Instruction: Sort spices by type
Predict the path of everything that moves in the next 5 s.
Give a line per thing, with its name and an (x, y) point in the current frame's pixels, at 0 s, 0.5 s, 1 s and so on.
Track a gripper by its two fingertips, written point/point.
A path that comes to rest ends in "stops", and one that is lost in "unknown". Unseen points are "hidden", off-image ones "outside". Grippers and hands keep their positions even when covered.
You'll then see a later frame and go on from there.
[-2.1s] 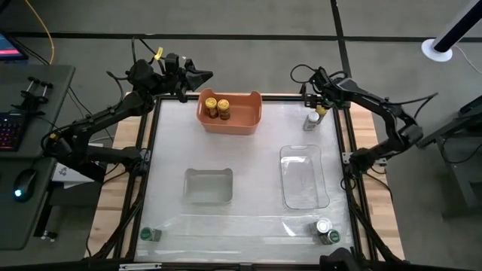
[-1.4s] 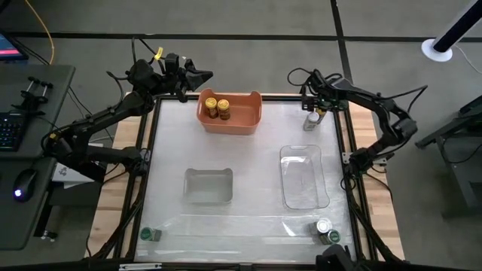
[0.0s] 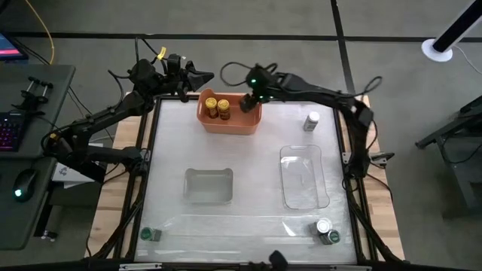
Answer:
yellow-capped spice jar: hidden hidden hidden (249, 114) (249, 114) (248, 114) (246, 114) (243, 113) (240, 112) (237, 111) (236, 111)
robot's right gripper: (246, 100)/(254, 94) (244, 110)/(251, 104) (241, 110)/(251, 102) (245, 100)/(253, 92) (255, 106)/(255, 106) (257, 112)/(257, 112) (253, 111)/(253, 111) (254, 111)/(254, 111) (249, 110)/(249, 110) (243, 109)/(243, 109) (251, 110)/(251, 110)

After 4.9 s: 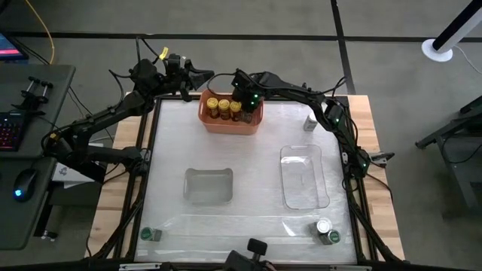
white-capped spice jar: (311, 121) (311, 121) (311, 121) (311, 121) (311, 121) (310, 123) (302, 130) hidden (290, 160) stops
robot's right gripper: (245, 110)/(245, 110) (277, 96)/(277, 96) (312, 105)/(313, 105) (303, 114)/(320, 114) (304, 119)/(321, 119) (308, 122)/(316, 121) (304, 121)/(311, 118) (298, 162)/(298, 153) (288, 165)/(286, 156) (288, 166)/(287, 156) (285, 166)/(283, 152)

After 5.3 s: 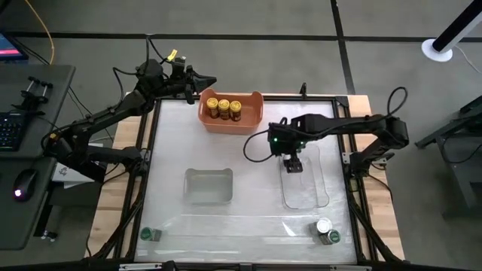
white-capped spice jar: (320, 227) (320, 227) (320, 227) (319, 227) (318, 227) (312, 225) (307, 224) hidden hidden hidden (303, 157)
robot's right gripper: (284, 164)/(282, 149) (305, 184)/(311, 173) (321, 229)/(334, 221) (313, 228)/(327, 223) (311, 233)/(326, 228) (315, 233)/(323, 229) (314, 209)/(318, 202) (320, 166)/(320, 156) (308, 160)/(306, 152) (305, 164)/(301, 150) (300, 168)/(302, 153)

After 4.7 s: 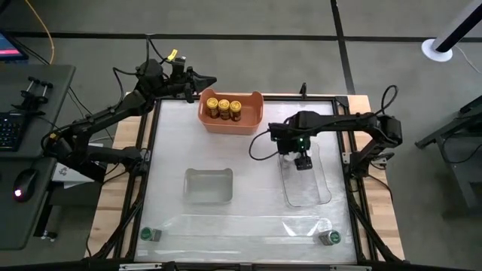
green-capped spice jar: (329, 237) (329, 237) (329, 237) (329, 237) hidden hidden (259, 221) (227, 188) hidden hidden hidden
robot's left gripper: (216, 79)/(216, 79) (217, 85)/(217, 85) (224, 124)/(224, 124) (238, 163)/(238, 163) (236, 196)/(236, 196) (214, 229)/(214, 229) (188, 180)/(188, 180) (192, 181)/(192, 181) (198, 180)/(198, 180) (221, 185)/(221, 185) (226, 187)/(226, 187)
robot's right gripper: (301, 163)/(298, 148) (309, 180)/(315, 167) (321, 227)/(331, 215) (325, 234)/(337, 221) (326, 240)/(339, 228) (322, 248)/(336, 238) (286, 238)/(293, 232) (223, 185)/(226, 176) (231, 187)/(231, 177) stops

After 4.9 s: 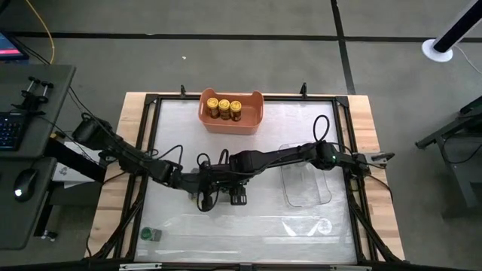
green-capped spice jar: (151, 235) (151, 235) (151, 235) (151, 235) (151, 235) (151, 235) (151, 235) hidden (214, 187) hidden hidden
robot's left gripper: (226, 187)/(226, 187) (227, 180)/(227, 180) (215, 180)/(215, 180) (165, 224)/(165, 224) (148, 236)/(141, 249) (153, 222)/(147, 241) (154, 225)/(148, 245) (157, 226)/(155, 235) (210, 190)/(210, 199) (216, 179)/(215, 187) (224, 178)/(222, 186)
robot's right gripper: (233, 189)/(233, 179) (229, 190)/(229, 173) (230, 186)/(231, 170) (245, 182)/(246, 164) (246, 183)/(249, 164) (247, 184)/(251, 166) (248, 183)/(252, 165) (256, 188)/(263, 170) (263, 189)/(274, 172) (261, 182)/(272, 165) (261, 182)/(272, 165)

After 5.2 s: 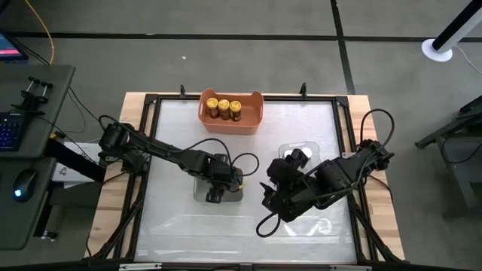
robot's left gripper: (226, 176)/(224, 189) (224, 171)/(221, 187) (197, 161)/(200, 176) (187, 141)/(187, 144) (187, 147)/(187, 147) stops
robot's right gripper: (261, 182)/(272, 164) (260, 177)/(271, 160) (258, 168)/(269, 151) (262, 172)/(267, 163) (272, 190)/(272, 189) (298, 168)/(298, 168) (304, 156)/(304, 156) (304, 148)/(304, 148) stops

